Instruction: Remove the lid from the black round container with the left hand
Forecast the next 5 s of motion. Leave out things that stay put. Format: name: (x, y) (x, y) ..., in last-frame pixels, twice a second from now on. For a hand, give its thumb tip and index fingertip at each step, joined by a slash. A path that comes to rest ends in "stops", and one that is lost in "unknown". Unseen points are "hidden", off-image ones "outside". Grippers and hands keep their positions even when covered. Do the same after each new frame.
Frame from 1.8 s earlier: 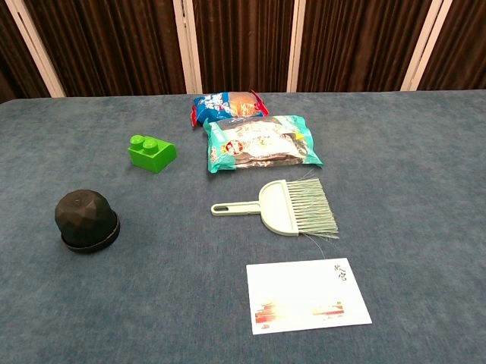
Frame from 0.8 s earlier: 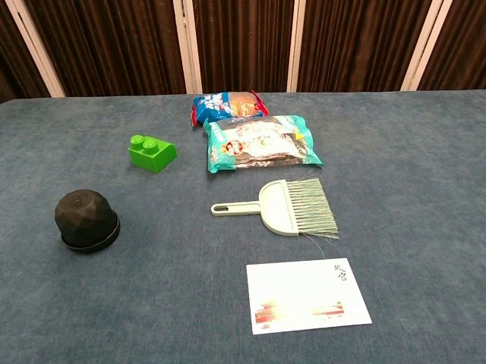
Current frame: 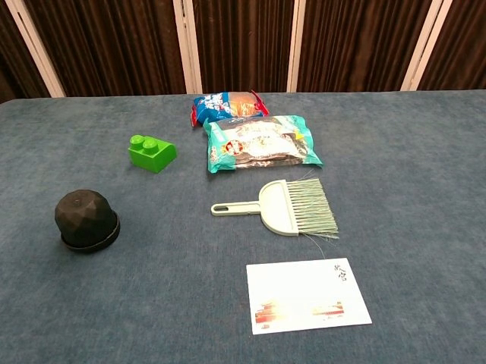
robot hand with orange fingertips: outside (27, 244)/(46, 175) (57, 254)/(75, 183) (82, 262)/(99, 190) (86, 259)/(102, 188) (95, 251)/(105, 183) (100, 249)/(110, 183) (96, 252)/(109, 185) (96, 250)/(107, 183) (93, 246)/(105, 179) (91, 252)/(106, 184)

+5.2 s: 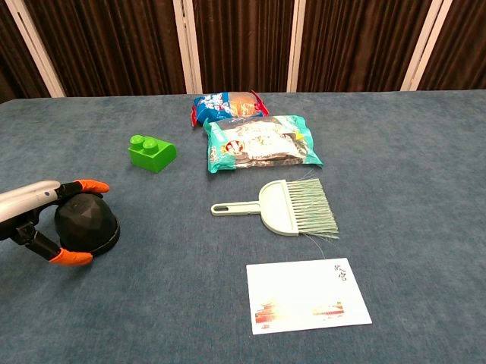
black faceted dome lid: (86, 222) (85, 223) (84, 221) (77, 199) (9, 53) (58, 152) (17, 6) (91, 117) (60, 97) (84, 174) (104, 193)
black round container base: (90, 234) (90, 235) (89, 232) (85, 212) (18, 64) (71, 166) (27, 13) (104, 129) (77, 111) (92, 186) (110, 206)
robot hand with orange fingertips: (90, 258)/(107, 188) (84, 258)/(102, 188) (84, 253)/(99, 187) (78, 234)/(95, 169) (4, 89)/(2, 15) (63, 187)/(64, 123) (14, 33)/(11, 0) (97, 152)/(88, 84) (72, 134)/(55, 62) (87, 206)/(87, 147) (105, 223)/(108, 168)

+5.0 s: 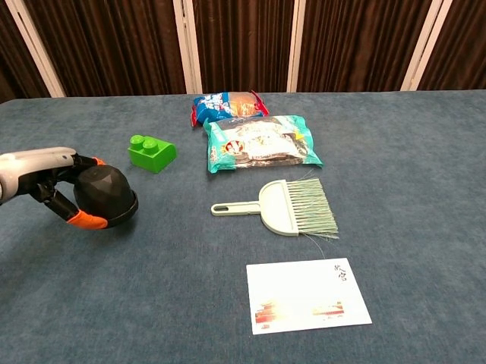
black faceted dome lid: (104, 193) (108, 204) (109, 205) (111, 204) (112, 183) (138, 168) (167, 184) (172, 197) stops
black round container base: (109, 206) (113, 219) (114, 217) (115, 216) (118, 212) stops
robot hand with orange fingertips: (105, 223)/(108, 168) (105, 224)/(114, 178) (101, 218)/(118, 177) (103, 211)/(118, 172) (104, 189)/(117, 153) (130, 172)/(143, 138) (163, 191)/(175, 154) (171, 211)/(184, 159) (169, 212)/(185, 140) outside outside

